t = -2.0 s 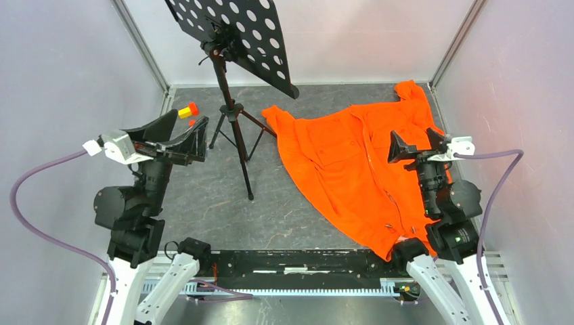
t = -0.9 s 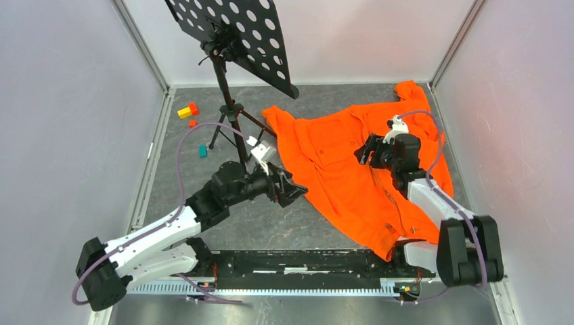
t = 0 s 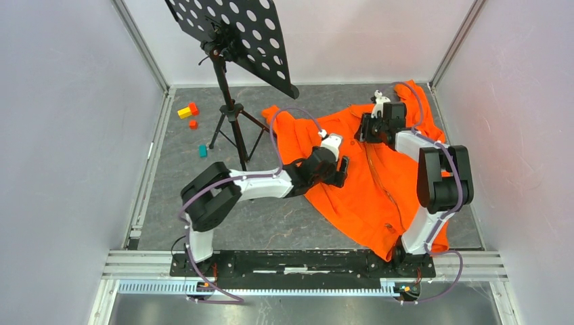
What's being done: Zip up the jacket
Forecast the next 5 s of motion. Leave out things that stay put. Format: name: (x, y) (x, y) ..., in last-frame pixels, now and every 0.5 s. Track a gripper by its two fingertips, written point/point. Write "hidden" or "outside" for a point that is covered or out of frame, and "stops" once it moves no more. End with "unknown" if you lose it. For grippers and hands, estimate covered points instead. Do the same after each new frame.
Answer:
robot's left gripper: (328, 168)/(346, 174) (321, 162)/(341, 167) (314, 147)/(333, 150) (309, 144)/(328, 149) (324, 147)/(342, 150) (327, 151)/(345, 153) (328, 147)/(346, 150) (329, 145)/(346, 147) (331, 141)/(349, 142) (336, 131)/(352, 131) (336, 116)/(349, 114)
robot's right gripper: (356, 136)/(365, 136) (361, 136)/(371, 136) (366, 133)/(376, 134) (373, 129)/(385, 129) (366, 114)/(372, 114) (355, 110)/(361, 110) (360, 105)/(369, 104) (365, 108)/(375, 107) (368, 108)/(375, 108) (365, 107)/(365, 107) (356, 113)/(356, 113)

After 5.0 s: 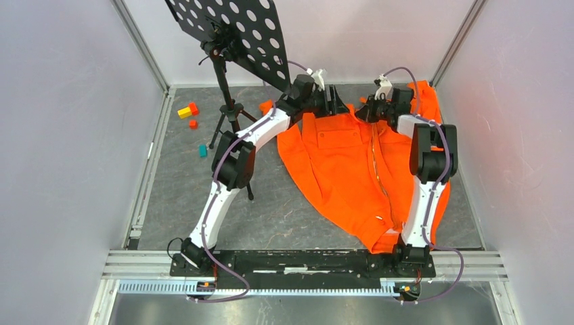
robot's left gripper: (336, 114)/(348, 111) (342, 98)/(353, 96) (339, 100)/(349, 98) (342, 106)/(346, 105) (344, 105)/(344, 105) (340, 116)/(340, 116) (338, 124)/(338, 124) stops
robot's right gripper: (356, 114)/(356, 114) (357, 109)/(357, 109) (354, 108)/(354, 108) (353, 108)/(353, 108) (352, 107)/(354, 106) (361, 99)/(370, 99) (368, 96)/(377, 96) (360, 99)/(369, 99) (361, 102)/(369, 102) (364, 100)/(365, 100) (365, 94)/(366, 94)

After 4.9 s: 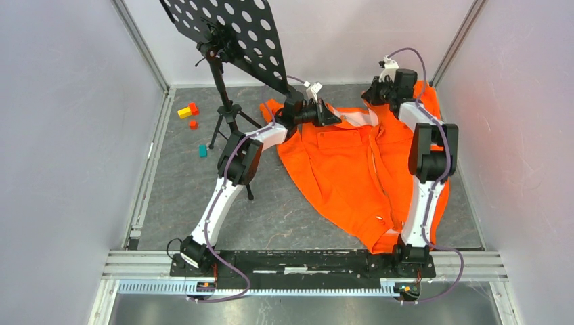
robot's right gripper: (364, 96)/(365, 96) (365, 97)/(366, 97) (356, 111)/(356, 111) (357, 109)/(357, 109) (369, 119)/(369, 119) (354, 119)/(354, 119) (352, 111)/(352, 111) (355, 116)/(355, 116) stops

